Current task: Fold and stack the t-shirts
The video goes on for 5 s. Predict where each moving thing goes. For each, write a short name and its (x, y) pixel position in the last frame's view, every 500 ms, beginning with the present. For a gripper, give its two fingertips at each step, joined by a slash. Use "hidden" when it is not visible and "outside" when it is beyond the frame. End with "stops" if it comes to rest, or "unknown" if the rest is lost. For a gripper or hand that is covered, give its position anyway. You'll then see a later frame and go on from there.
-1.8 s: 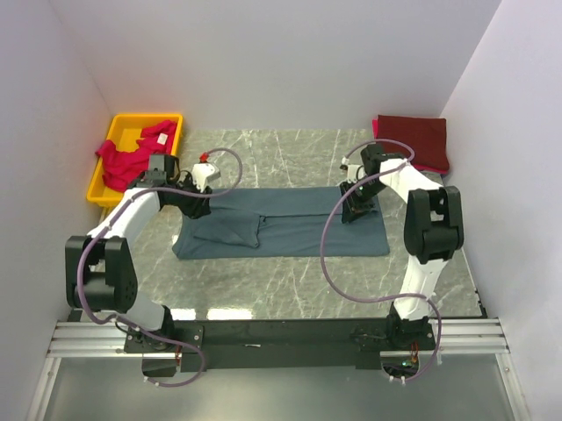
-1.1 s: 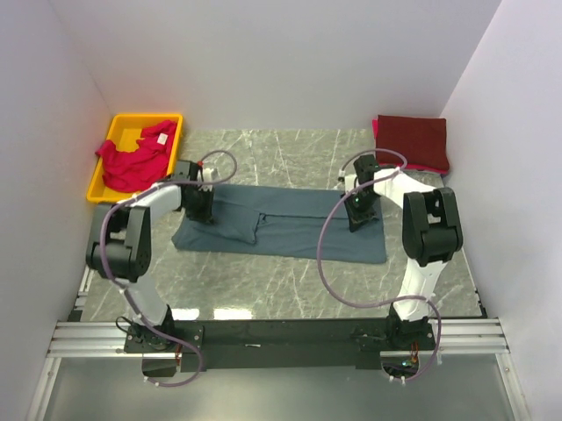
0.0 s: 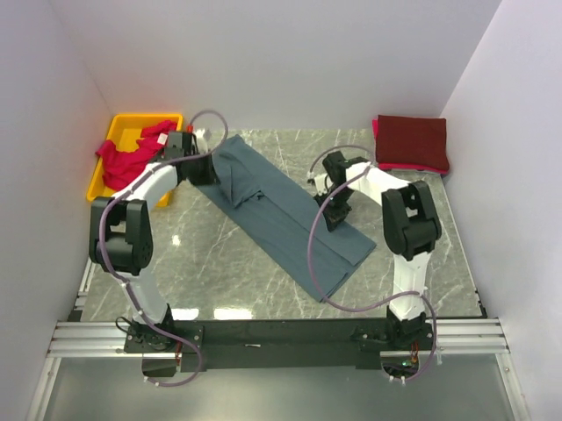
blue-gray t-shirt: (280, 219) (275, 231) (273, 233) (276, 226) (275, 223) (274, 218) (273, 213) stops
robot's left gripper: (220, 181)/(220, 181) (223, 189)/(223, 189) (239, 177)/(239, 177) (250, 165)/(250, 165) (244, 204)/(244, 204) (250, 210)/(250, 210) (246, 199)/(246, 199) (224, 180)/(242, 178) (211, 170)/(228, 194) (238, 268)/(234, 298) (242, 277)/(238, 295)
robot's right gripper: (329, 230)/(329, 230) (319, 252)/(319, 252) (300, 267)/(300, 267) (306, 203)/(306, 202) (291, 200)/(291, 200) (284, 207)/(284, 207) (285, 185)/(285, 186) (288, 167)/(299, 167) (312, 165)/(326, 147) (305, 290)/(302, 267) (309, 297)/(306, 282)

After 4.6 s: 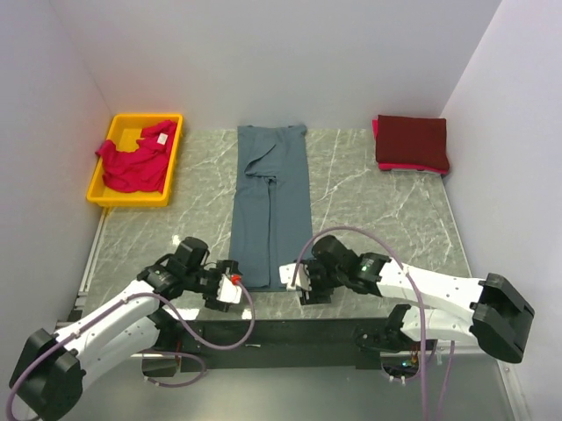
blue-gray t-shirt: (272, 210) (272, 210) (272, 210) (272, 206) (272, 196) (272, 185) (272, 181) stops
robot's left gripper: (241, 275)/(236, 301) (241, 277)/(238, 294) (238, 286)/(238, 286) (237, 283)/(237, 283) (236, 238)/(236, 238) (239, 189)/(239, 189) (240, 178)/(240, 180) (228, 178)/(230, 191) (235, 217)/(235, 233) (239, 220)/(238, 233) (238, 221)/(238, 221)
robot's right gripper: (306, 297)/(302, 276) (309, 295)/(307, 284) (303, 285)/(303, 285) (302, 277)/(302, 277) (304, 236)/(304, 236) (301, 192)/(301, 192) (300, 181)/(300, 178) (308, 180)/(312, 167) (302, 228)/(303, 218) (304, 231)/(304, 221) (304, 221)/(304, 221)

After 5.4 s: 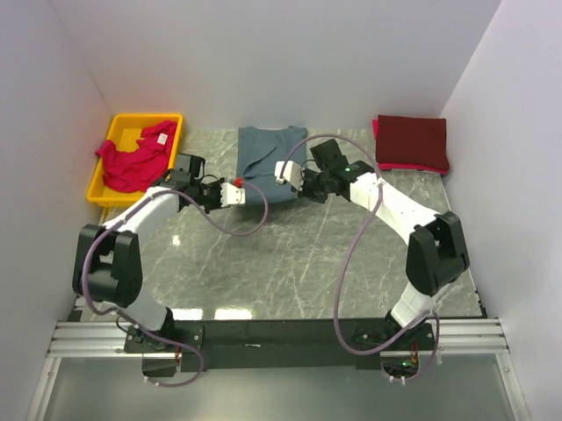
blue-gray t-shirt: (272, 167) (271, 209) (275, 243) (274, 233) (273, 227) (275, 254) (276, 266) stops
robot's left gripper: (234, 202)/(234, 202) (230, 248)/(230, 248) (228, 271)/(228, 271) (239, 196)/(239, 196) (242, 201)/(242, 202) (236, 246)/(237, 250) (257, 216)/(258, 232) (276, 230)/(276, 243) (279, 241)/(279, 243) (279, 244)/(279, 244) (277, 236)/(277, 236)
robot's right gripper: (305, 195)/(305, 195) (313, 247)/(313, 247) (319, 268)/(319, 268) (311, 206)/(311, 206) (309, 205)/(309, 205) (309, 240)/(310, 235) (295, 208)/(296, 207) (278, 213)/(278, 213) (274, 219)/(274, 219) (269, 234)/(269, 234) (268, 242)/(268, 242)

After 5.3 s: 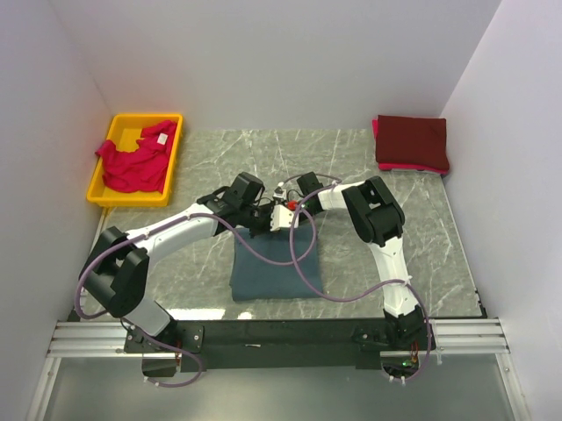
blue-gray t-shirt: (276, 262) (276, 257) (276, 255) (276, 254) (276, 254) (276, 254) (276, 254) (276, 254) (272, 251) (271, 249) (274, 243)
robot's left gripper: (279, 229)/(279, 229) (279, 220)/(279, 220) (279, 215)/(279, 215) (277, 221)/(277, 221) (271, 212)/(272, 226) (233, 195)/(241, 202) (235, 219)/(244, 220) (240, 222)/(247, 221) (235, 216)/(235, 216) (229, 218)/(229, 218) (218, 211)/(227, 210)
robot's right gripper: (268, 242)/(268, 242) (268, 242)/(268, 242) (269, 242)/(269, 242) (273, 236)/(277, 237) (281, 215)/(294, 214) (312, 205)/(323, 206) (311, 219)/(320, 221) (311, 221)/(317, 223) (315, 222)/(315, 222) (316, 215)/(316, 215) (317, 205)/(325, 206)

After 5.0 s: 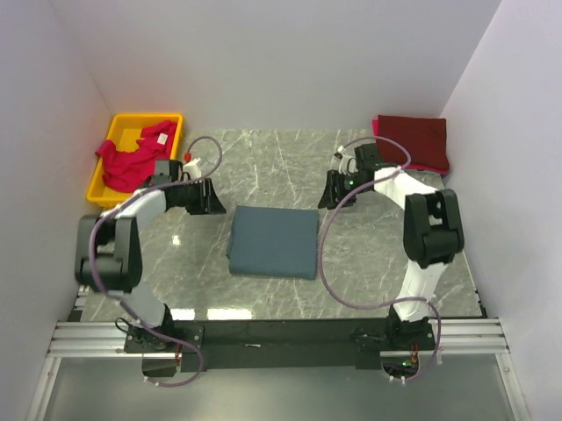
blue-gray t-shirt: (274, 243) (274, 243) (274, 243) (272, 237) (272, 230) (272, 228) (273, 229) (273, 228) (272, 225) (270, 220) (270, 220)
robot's left gripper: (217, 212)/(226, 211) (231, 231)/(236, 231) (235, 238)/(236, 237) (228, 228)/(228, 228) (230, 231)/(231, 231) (231, 199)/(242, 207) (257, 241)/(259, 242) (254, 252)/(256, 250) (253, 207)/(256, 207) (249, 200)/(252, 198) (258, 195)/(266, 208)
robot's right gripper: (318, 207)/(326, 208) (315, 236)/(320, 238) (312, 242)/(313, 243) (313, 230)/(313, 230) (310, 224)/(311, 224) (313, 215)/(320, 217) (289, 229)/(291, 231) (291, 242)/(292, 243) (289, 202)/(290, 203) (289, 202)/(292, 204) (310, 193)/(319, 198)

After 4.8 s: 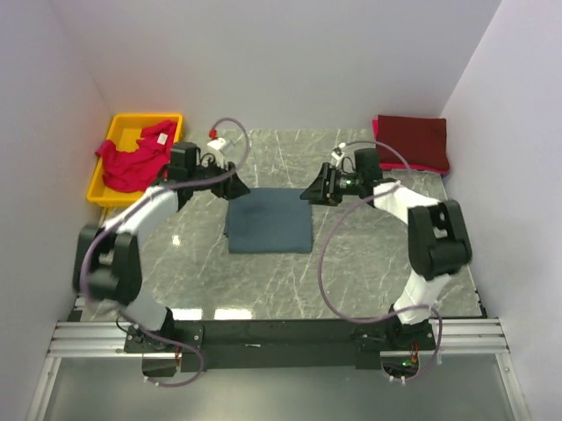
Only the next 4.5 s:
blue-gray t-shirt: (270, 220) (270, 220) (270, 220) (270, 219) (270, 219) (270, 220) (270, 220) (271, 220) (299, 190) (342, 164)
robot's left gripper: (242, 186)/(250, 191) (283, 232)/(286, 249) (304, 247)/(304, 257) (304, 242)/(304, 242) (306, 236)/(306, 236) (306, 233)/(306, 233) (306, 233)/(306, 233) (305, 227)/(306, 235) (273, 195)/(285, 217) (256, 211)/(273, 231)
robot's right gripper: (301, 197)/(308, 201) (324, 207)/(335, 215) (329, 211)/(341, 221) (322, 213)/(331, 227) (305, 211)/(315, 229) (296, 209)/(302, 222) (294, 201)/(299, 212) (299, 206)/(299, 206) (309, 167)/(309, 167) (355, 143)/(355, 143)

